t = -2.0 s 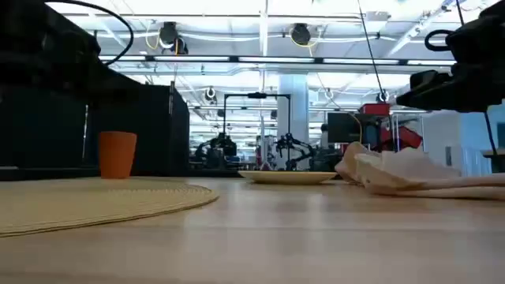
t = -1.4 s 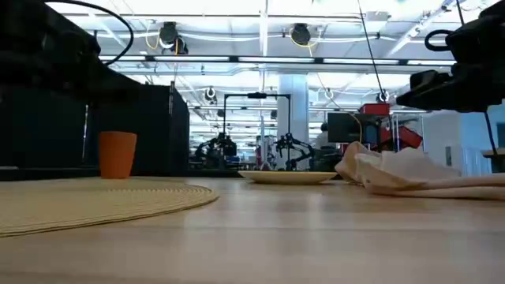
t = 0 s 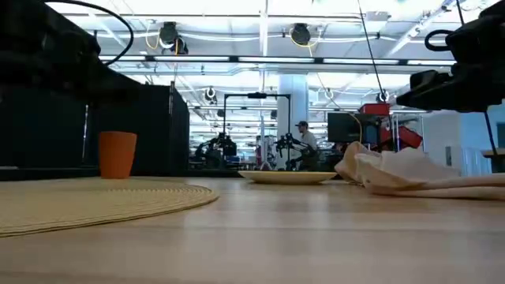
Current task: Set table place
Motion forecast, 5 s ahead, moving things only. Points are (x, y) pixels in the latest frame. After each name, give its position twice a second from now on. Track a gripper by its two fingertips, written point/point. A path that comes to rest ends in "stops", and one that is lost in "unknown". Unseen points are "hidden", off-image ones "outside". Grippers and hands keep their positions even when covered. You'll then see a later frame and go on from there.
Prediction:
left gripper: (145, 87)/(137, 95) (144, 82)/(137, 93) (142, 77)/(137, 90) outside outside outside (159, 33)/(153, 42) (136, 77)/(131, 84) (67, 120)/(57, 124) (56, 140)/(43, 142) (53, 151)/(39, 153)
right gripper: (396, 99)/(398, 104) (395, 96)/(398, 101) (394, 93)/(397, 98) outside outside outside (318, 21)/(321, 31) (291, 73)/(297, 82) (271, 77)/(276, 88) (270, 74)/(275, 85) (270, 72)/(275, 83)

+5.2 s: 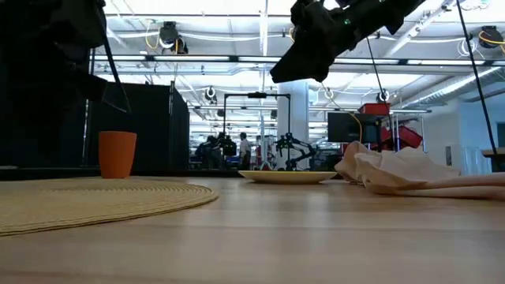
round woven placemat: (91, 202) (91, 202) (91, 202) (91, 202) (91, 202) (104, 209) (126, 219) (166, 226) (212, 232) (221, 234) (221, 234)
left gripper: (54, 153)/(39, 155) (57, 158)/(42, 159) (57, 163)/(42, 163) (57, 168)/(42, 169) (58, 175)/(44, 176) (82, 180)/(68, 181) (121, 182)/(107, 183) (172, 169)/(161, 172) (225, 153)/(218, 158) (239, 150)/(231, 155) (244, 150)/(232, 155)
right gripper: (270, 72)/(275, 82) (280, 86)/(284, 94) (286, 91)/(289, 97) (281, 82)/(284, 88) (272, 70)/(275, 77) (268, 65)/(271, 73) (267, 64)/(269, 73) (280, 60)/(282, 67) (297, 55)/(299, 61) (308, 68)/(311, 74) (319, 85)/(323, 92)

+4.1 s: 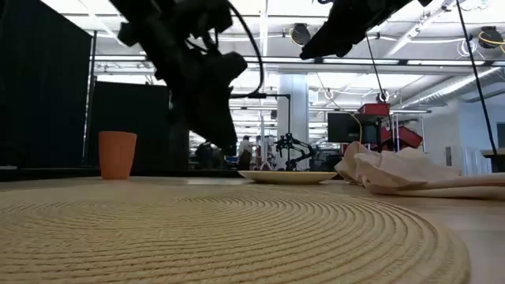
yellow patterned plate: (288, 177) (288, 177) (288, 177) (288, 177) (288, 177) (288, 177) (290, 177) (297, 174) (297, 163) (281, 147) (244, 140)
left gripper: (236, 150)/(230, 155) (240, 150)/(231, 155) (244, 150)/(232, 155) (249, 150)/(234, 155) (249, 157)/(237, 165) (250, 165)/(239, 174) (251, 170)/(243, 180) (256, 167)/(252, 174) (255, 150)/(252, 154) (240, 125)/(235, 127) (214, 112)/(210, 114)
right gripper: (300, 54)/(302, 59) (310, 71)/(314, 77) (321, 89)/(325, 96) (331, 109)/(337, 118) (327, 113)/(331, 123) (322, 118)/(325, 128) (320, 120)/(322, 131) (320, 119)/(322, 130) (321, 115)/(324, 126) (326, 106)/(328, 117) (329, 103)/(332, 114)

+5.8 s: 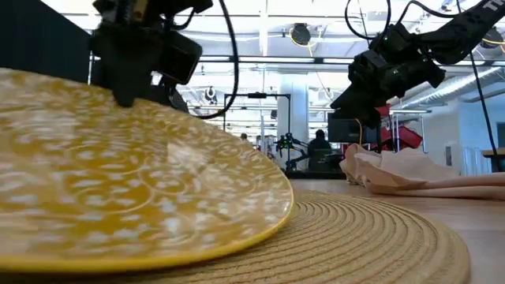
round woven placemat: (221, 234) (227, 235) (235, 236) stops
yellow patterned plate: (107, 174) (147, 184) (150, 193) (150, 208) stops
left gripper: (125, 106)/(126, 113) (144, 126)/(145, 131) (134, 135)/(135, 144) (129, 150)/(132, 162) (191, 116)/(201, 109) (278, 57)/(274, 63) (297, 51)/(290, 62) (297, 59)/(291, 71) (297, 68)/(292, 79) (326, 108)/(321, 122) (341, 130)/(334, 143)
right gripper: (330, 105)/(333, 114) (330, 105)/(333, 114) (330, 105)/(333, 114) (330, 105)/(333, 114) (328, 103)/(332, 113) (326, 97)/(324, 107) (344, 104)/(345, 113) (367, 115)/(372, 122) (391, 126)/(399, 131) (412, 138)/(423, 139) (416, 141)/(427, 141)

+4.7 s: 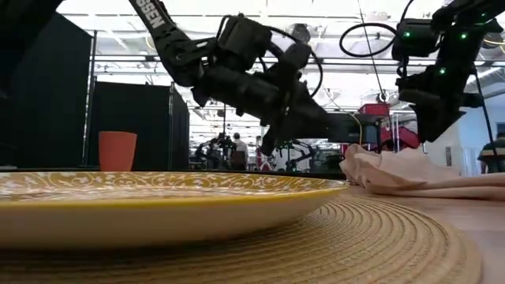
pale pink cloth napkin: (416, 176) (416, 176) (416, 176) (416, 176) (416, 176) (416, 176) (414, 175) (375, 161) (327, 144) (321, 153) (317, 155)
left gripper: (341, 126)/(335, 142) (341, 133)/(333, 144) (366, 148)/(357, 160) (367, 166)/(355, 178) (358, 176)/(347, 184) (362, 173)/(353, 182) (362, 156)/(358, 161) (329, 99)/(326, 103) (288, 32)/(284, 36) (267, 68)/(263, 71) (256, 82)/(252, 84)
right gripper: (421, 142)/(432, 142) (413, 140)/(424, 140) (408, 138)/(419, 139) (410, 139)/(421, 140) (410, 140)/(421, 140) (410, 139)/(421, 139) (410, 139)/(421, 139) (399, 123)/(408, 127) (385, 104)/(393, 112) (382, 131)/(391, 140) (404, 160)/(416, 164)

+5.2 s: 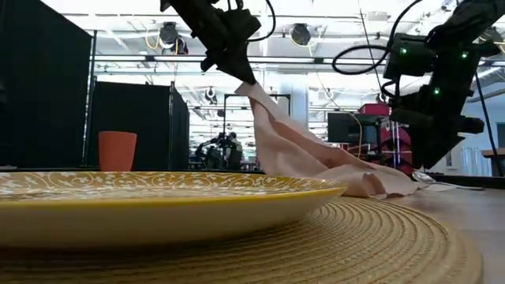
pale pink cloth napkin: (316, 155) (316, 155) (316, 155) (316, 155) (319, 154) (310, 141) (296, 130) (282, 119) (279, 108) (276, 97) (273, 83)
left gripper: (256, 82)/(252, 84) (257, 81)/(253, 84) (257, 80)/(253, 83) (257, 80)/(253, 83) (259, 77)/(255, 79) (249, 53)/(245, 55) (232, 41)/(228, 43) (216, 29)/(212, 31) (204, 12)/(200, 14) outside outside
right gripper: (415, 168)/(428, 168) (415, 177)/(430, 176) (416, 185)/(430, 183) (417, 185)/(425, 184) (381, 142)/(385, 143) (341, 79)/(345, 81) (327, 56)/(331, 57) (314, 32)/(318, 34) (317, 9)/(321, 10) outside outside

